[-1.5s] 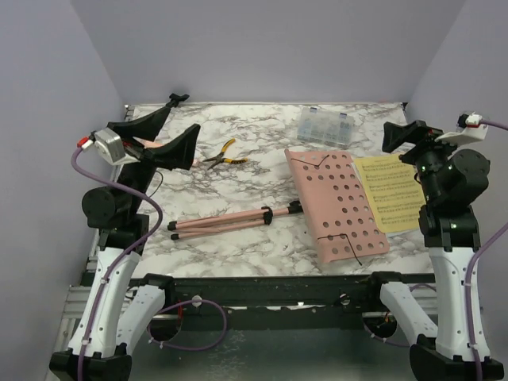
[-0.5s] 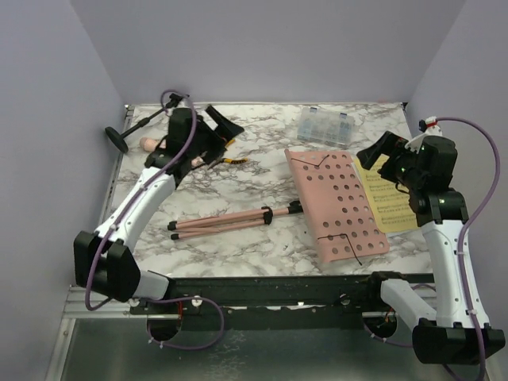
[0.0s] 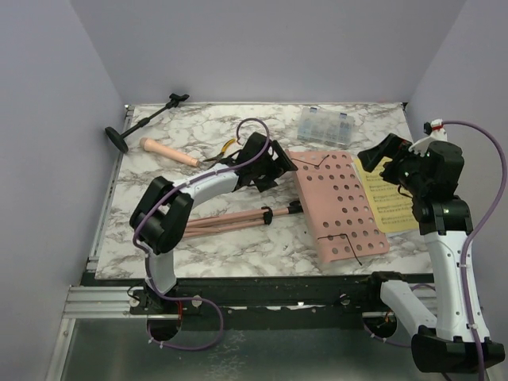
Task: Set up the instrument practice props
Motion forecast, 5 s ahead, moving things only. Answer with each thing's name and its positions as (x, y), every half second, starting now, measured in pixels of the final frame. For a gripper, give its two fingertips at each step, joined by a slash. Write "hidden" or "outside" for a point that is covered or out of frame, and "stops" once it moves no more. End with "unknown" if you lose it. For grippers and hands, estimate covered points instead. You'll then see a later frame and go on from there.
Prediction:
pink music stand: (311, 207) (312, 207) (312, 207) (306, 212) (278, 173) (270, 145) (277, 128) (284, 110) (292, 95) (291, 91) (295, 90)
robot's left gripper: (277, 183)/(296, 168) (296, 184)/(310, 173) (301, 185)/(307, 180) (292, 188)/(298, 183) (265, 156)/(270, 150) (247, 136)/(251, 129) (248, 127)/(250, 120) (246, 115)/(247, 104) (210, 148)/(225, 140) (234, 179)/(246, 179) (255, 170)/(268, 172)
robot's right gripper: (361, 153)/(385, 163) (360, 158)/(384, 168) (349, 173)/(369, 187) (347, 184)/(368, 196) (347, 181)/(366, 196) (338, 160)/(352, 175) (337, 153)/(340, 159) (346, 121)/(346, 121) (349, 95)/(349, 94) (353, 92)/(353, 92) (358, 88)/(358, 88)

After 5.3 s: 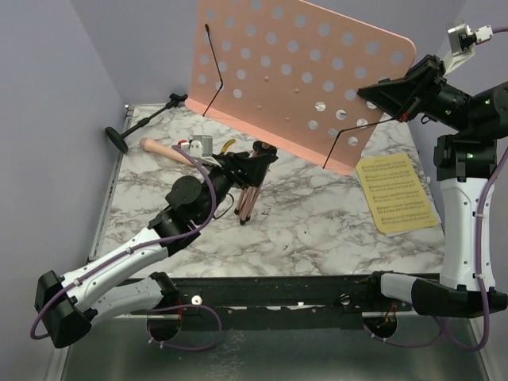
pink music stand: (297, 91) (298, 94) (305, 94) (302, 93) (289, 93) (282, 95) (276, 96) (289, 95) (308, 95) (314, 98) (302, 99)
robot's left gripper: (249, 153)/(269, 155) (265, 134)/(281, 139) (285, 126)/(292, 130) (289, 128)/(294, 131) (278, 130)/(284, 133) (271, 132)/(276, 135) (271, 134)/(276, 138) (276, 137)/(281, 140) (289, 122)/(294, 126) (292, 119)/(297, 124) (285, 122)/(290, 125)
robot's right gripper: (360, 88)/(361, 88) (365, 87)/(365, 87) (366, 85)/(366, 85) (391, 89)/(411, 72) (447, 123)/(472, 145) (333, 176)/(349, 177) (277, 193)/(290, 181) (269, 177)/(275, 173) (278, 168)/(281, 166) (286, 178)/(289, 176) (294, 176)/(296, 174)

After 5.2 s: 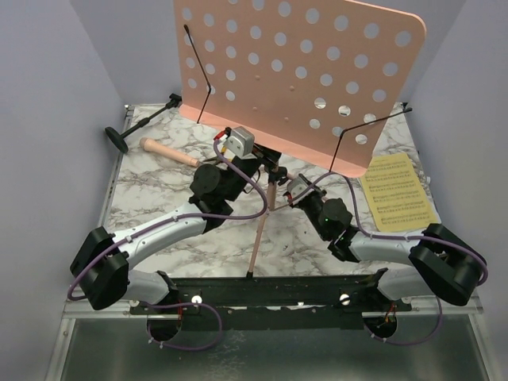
pink music stand: (294, 98) (297, 96) (298, 96) (303, 93) (304, 93) (305, 93) (305, 93) (307, 94) (308, 94) (309, 92) (310, 90)
robot's left gripper: (282, 120)/(287, 123) (286, 116)/(290, 120) (285, 117)/(289, 121) (251, 124)/(267, 139) (255, 159)/(268, 163) (275, 182)/(285, 179) (282, 172)/(286, 168) (284, 171)/(286, 169) stops
robot's right gripper: (297, 176)/(300, 173) (300, 169)/(303, 167) (297, 170)/(300, 168) (302, 166)/(305, 164) (302, 165)/(305, 163) (302, 166)/(305, 163) (302, 166)/(305, 163) (300, 173)/(309, 167) (300, 179)/(325, 168) (289, 158)/(307, 146) (281, 139)/(284, 135)

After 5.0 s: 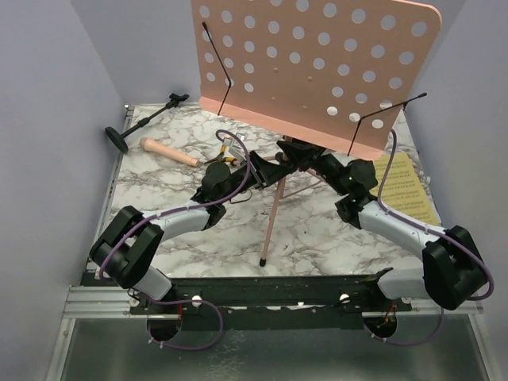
robot's right gripper: (281, 138)/(284, 135) (277, 132)/(279, 129) (283, 139)/(299, 126) (299, 165)/(312, 166) (298, 166)/(300, 171) (295, 173)/(295, 174) (299, 167)/(304, 176) (295, 195)/(307, 185) (289, 177)/(298, 166) (289, 172)/(292, 168) (291, 171)/(292, 171)

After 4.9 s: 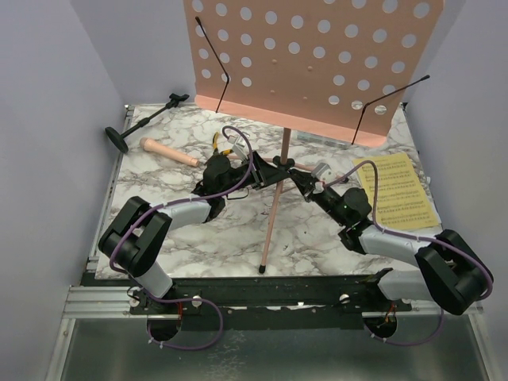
pink music stand: (309, 86) (310, 85) (310, 84) (314, 88) (311, 88) (311, 88) (311, 88) (311, 88) (309, 86) (304, 83) (294, 76)
robot's left gripper: (286, 177)/(289, 176) (275, 205)/(284, 199) (279, 205)/(285, 202) (284, 209)/(287, 208) (282, 209)/(285, 209) (282, 209)/(285, 209) (282, 209)/(285, 209) (282, 209)/(285, 209) (282, 208)/(285, 208) (280, 205)/(283, 205) (280, 200)/(283, 199)
robot's right gripper: (291, 170)/(292, 170) (293, 172)/(294, 172) (290, 170)/(290, 170) (293, 175)/(293, 175) (296, 167)/(301, 181) (301, 195)/(311, 183) (298, 183)/(303, 172) (292, 179)/(298, 165) (289, 176)/(294, 166) (290, 167)/(291, 167) (286, 161)/(286, 162)

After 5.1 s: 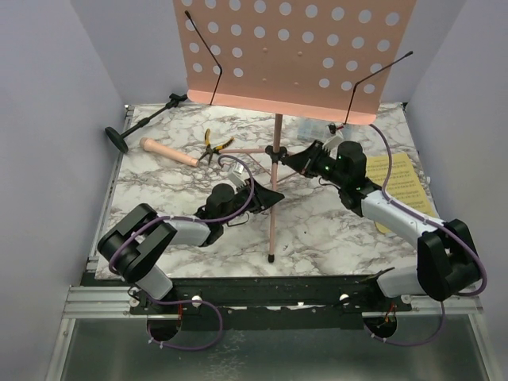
yellow sheet music: (395, 193) (395, 193) (395, 193) (395, 193) (395, 193) (395, 193) (394, 193) (389, 196) (384, 198) (374, 202) (359, 208)
robot's left gripper: (281, 198)/(284, 197) (286, 195)/(288, 194) (284, 200)/(288, 195) (259, 216)/(265, 205) (232, 202)/(245, 197) (226, 206)/(241, 201) (223, 207)/(237, 203) (222, 207)/(236, 203) (224, 203)/(239, 198) stops
robot's right gripper: (285, 160)/(285, 160) (288, 158)/(288, 158) (288, 160)/(288, 161) (287, 160)/(287, 160) (287, 169)/(296, 174) (314, 166)/(333, 174) (375, 184)/(391, 202) (355, 196)/(367, 212) (376, 175)/(391, 195) (357, 200)/(372, 219) (357, 168)/(372, 186)

